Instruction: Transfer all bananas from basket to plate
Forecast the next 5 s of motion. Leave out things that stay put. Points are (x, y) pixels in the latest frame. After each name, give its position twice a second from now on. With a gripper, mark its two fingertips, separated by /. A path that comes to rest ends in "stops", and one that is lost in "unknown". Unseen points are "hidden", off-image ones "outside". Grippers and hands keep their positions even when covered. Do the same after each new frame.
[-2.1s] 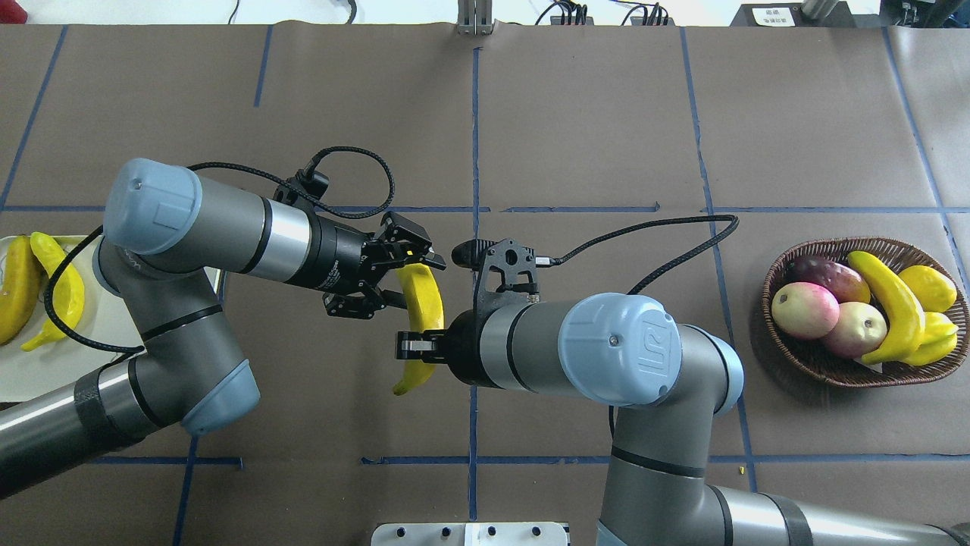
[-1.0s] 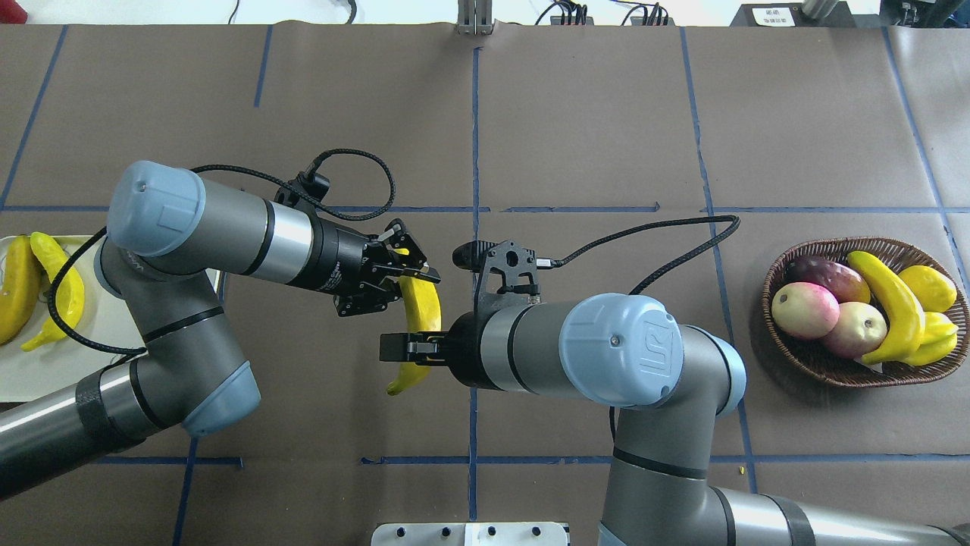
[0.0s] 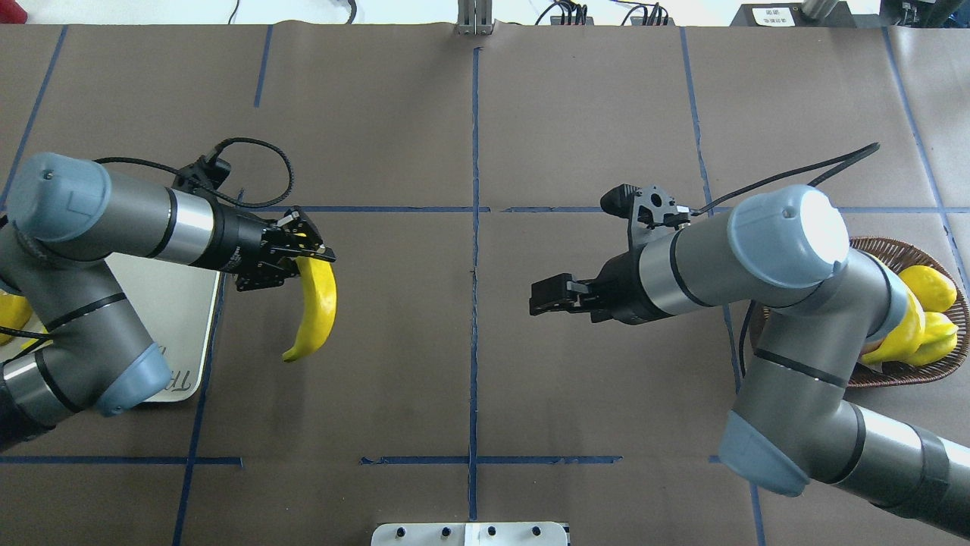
short yellow banana: (315, 300) (188, 292) (108, 299) (89, 296) (85, 291) stops
robot's left gripper: (320, 270)/(333, 257) (176, 257)/(190, 246) (111, 269)/(127, 260) (86, 265)/(103, 255) (38, 243)/(83, 220) (63, 245)/(112, 223) (113, 283)/(162, 267) (100, 292)/(156, 289) (62, 278)/(122, 285) stops
robot's right gripper: (530, 308)/(587, 315) (677, 293)/(728, 288) (788, 302)/(835, 285) (802, 305)/(848, 286) (815, 302)/(862, 284) (898, 313)/(945, 289) outside outside (939, 306)/outside (898, 309)/(952, 306) (887, 313)/(937, 310)

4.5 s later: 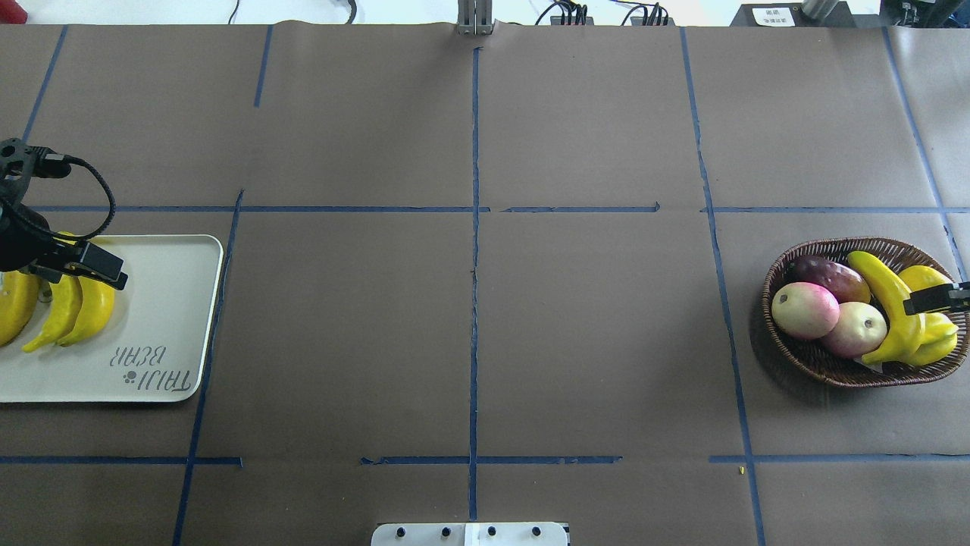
long yellow banana: (894, 306) (894, 306) (894, 306) (898, 305) (900, 303) (909, 290) (872, 270) (762, 253) (651, 251) (556, 266) (489, 276)
robot's left gripper: (60, 276)/(121, 283) (59, 275)/(119, 281) (57, 272)/(118, 279) (57, 272)/(119, 279) (57, 272)/(118, 279) (57, 272)/(119, 279) (69, 271)/(130, 275) (115, 268)/(178, 261) (217, 271)/(276, 242) (280, 260)/(334, 218) (334, 252)/(382, 200)
robot's right gripper: (900, 309)/(953, 306) (888, 313)/(938, 310) (879, 317)/(928, 312) (882, 323)/(929, 317) (883, 324)/(922, 317) (897, 306)/(927, 302) (875, 285)/(905, 279) (751, 265)/(776, 257) (646, 265)/(670, 254) (548, 278)/(572, 263) (486, 285)/(511, 269)

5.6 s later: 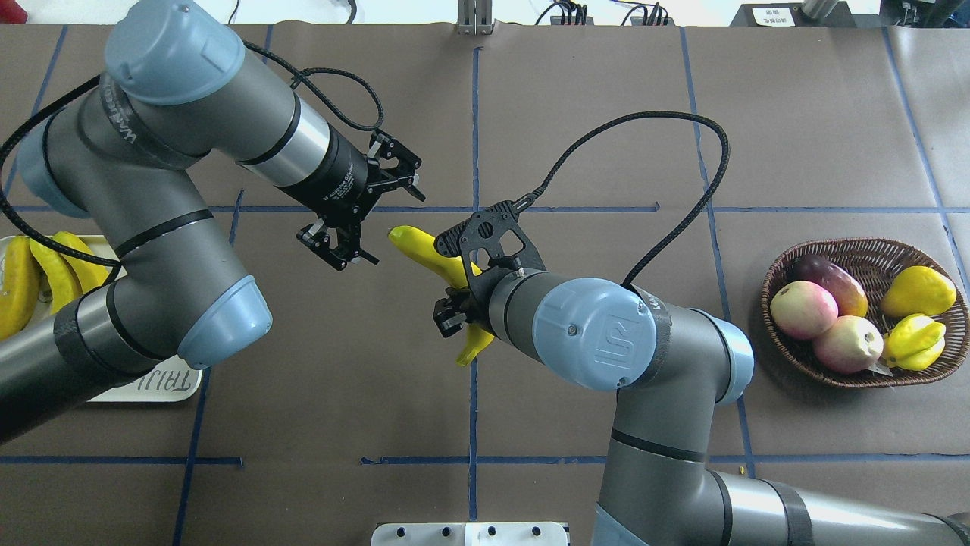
long yellow banana: (452, 284) (445, 286) (443, 287) (443, 287) (442, 287) (437, 291) (407, 291) (304, 277) (178, 296) (130, 305) (111, 299)
robot's left gripper: (375, 257)/(418, 200) (384, 272)/(426, 218) (391, 279)/(429, 231) (404, 270)/(422, 247) (403, 270)/(422, 248) (402, 270)/(419, 249) (372, 267)/(389, 247) (267, 247)/(286, 230) (155, 260)/(177, 247) (107, 271)/(131, 262) (89, 263)/(117, 254)
robot's right gripper: (450, 293)/(476, 278) (440, 296)/(466, 281) (439, 297)/(465, 281) (439, 297)/(465, 281) (435, 296)/(463, 280) (418, 313)/(477, 277) (447, 313)/(504, 279) (545, 295)/(602, 270) (637, 284)/(688, 256) (688, 282)/(735, 251) (696, 284)/(742, 252)

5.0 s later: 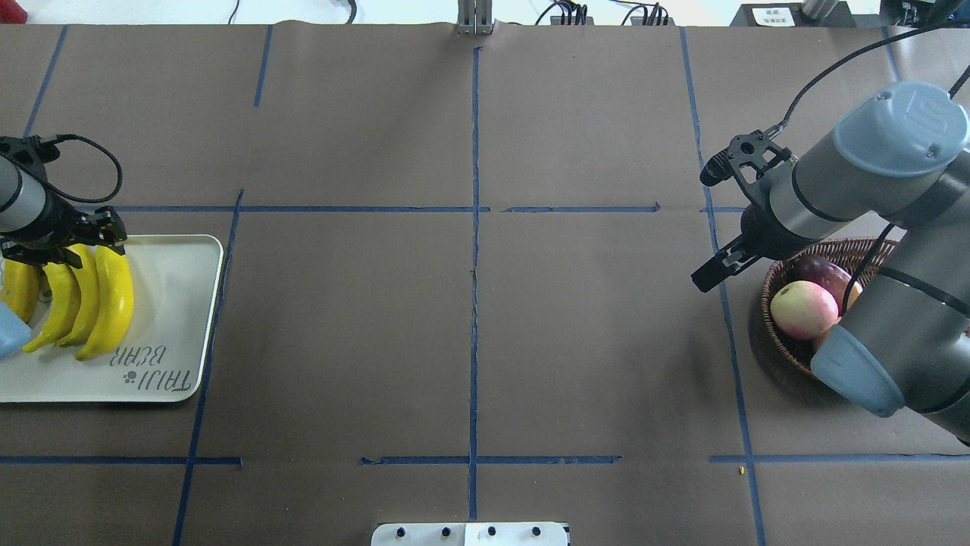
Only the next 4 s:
robot's left gripper: (86, 262)/(116, 253) outside/(50, 225) outside outside outside outside outside outside outside
robot's right gripper: (697, 284)/(743, 252) (728, 278)/(774, 245) (864, 264)/(902, 227) outside outside outside stops

